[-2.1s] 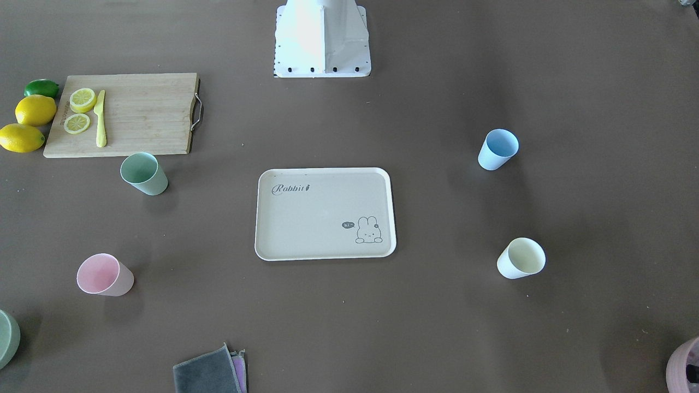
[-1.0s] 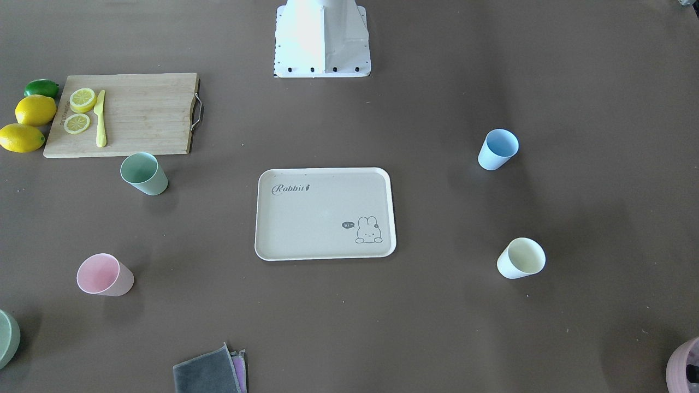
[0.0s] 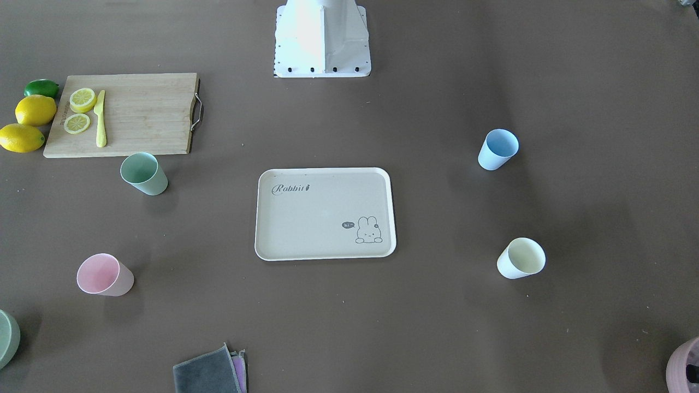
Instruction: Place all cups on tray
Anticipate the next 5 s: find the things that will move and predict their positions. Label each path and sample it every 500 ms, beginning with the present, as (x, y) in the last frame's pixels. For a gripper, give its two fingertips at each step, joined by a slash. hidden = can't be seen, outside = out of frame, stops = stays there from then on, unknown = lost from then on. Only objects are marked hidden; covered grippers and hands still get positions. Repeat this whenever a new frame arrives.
blue cup: (498, 150) (498, 150) (498, 150) (498, 150) (498, 150) (498, 150) (483, 153) (455, 159) (426, 165) (400, 168) (378, 169)
robot's left gripper: outside outside outside/(683, 100) (648, 128)/(613, 123) (575, 143)/(543, 141) (535, 146)/(506, 143) (525, 152)/(501, 149) (506, 153)/(503, 153) (465, 164)/(464, 164) (403, 167)/(402, 167) (377, 165)/(376, 165)
robot's right gripper: outside outside outside outside (48, 154)/(4, 166) (68, 157)/(25, 169) (73, 160)/(30, 171) (99, 169)/(58, 181) (128, 167)/(89, 178) (138, 167)/(102, 176) (138, 168)/(118, 174)

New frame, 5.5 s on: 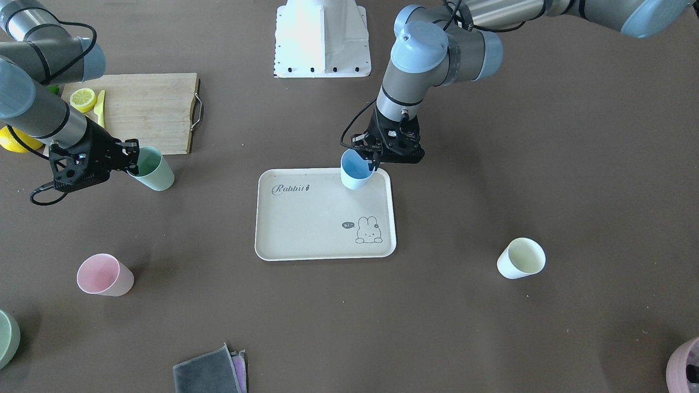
green cup: (151, 168) (201, 172) (252, 175) (282, 180) (288, 183) stops
cream cup: (521, 258) (521, 258) (521, 258) (521, 258) (521, 257) (522, 257) (523, 257) (489, 254) (443, 244) (394, 233) (365, 227)
robot's left gripper: (372, 168)/(371, 168) (388, 180)/(370, 180) (436, 177)/(396, 174) (508, 190)/(466, 187) (560, 253)/(517, 254) (566, 259)/(525, 259) (555, 252)/(529, 251) (509, 253)/(508, 253) (437, 242)/(436, 242) (388, 227)/(387, 227) (390, 220)/(369, 220)
robot's right gripper: (136, 171)/(135, 171) (158, 177)/(157, 178) (228, 177)/(227, 177) (272, 177)/(269, 178) (277, 179)/(252, 183) (237, 194)/(193, 199) (148, 227)/(101, 234) (81, 264)/(31, 269) (97, 266)/(49, 271) (104, 268)/(59, 273) (106, 271)/(89, 273)

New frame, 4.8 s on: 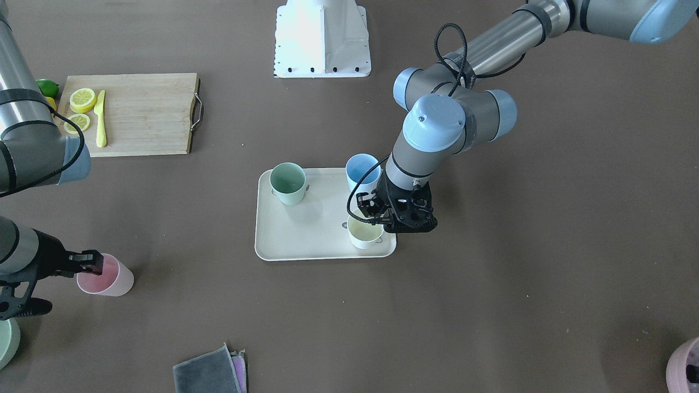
pink cup: (105, 275) (175, 257) (264, 233) (274, 230) (283, 226) stops
robot's left gripper: (381, 222)/(376, 222) (432, 217)/(392, 217) (515, 222)/(470, 218) (532, 225)/(487, 221) (594, 212)/(550, 206) (673, 173)/(629, 164) (690, 142)/(650, 134) (689, 140)/(650, 132) (686, 142)/(647, 134) (679, 140)/(642, 132) (695, 144)/(656, 137)
robot's right gripper: (102, 269)/(71, 272) (145, 270)/(143, 270) (250, 231)/(249, 231) (274, 223)/(264, 224) (191, 238)/(153, 243) (39, 202)/outside outside outside outside outside outside

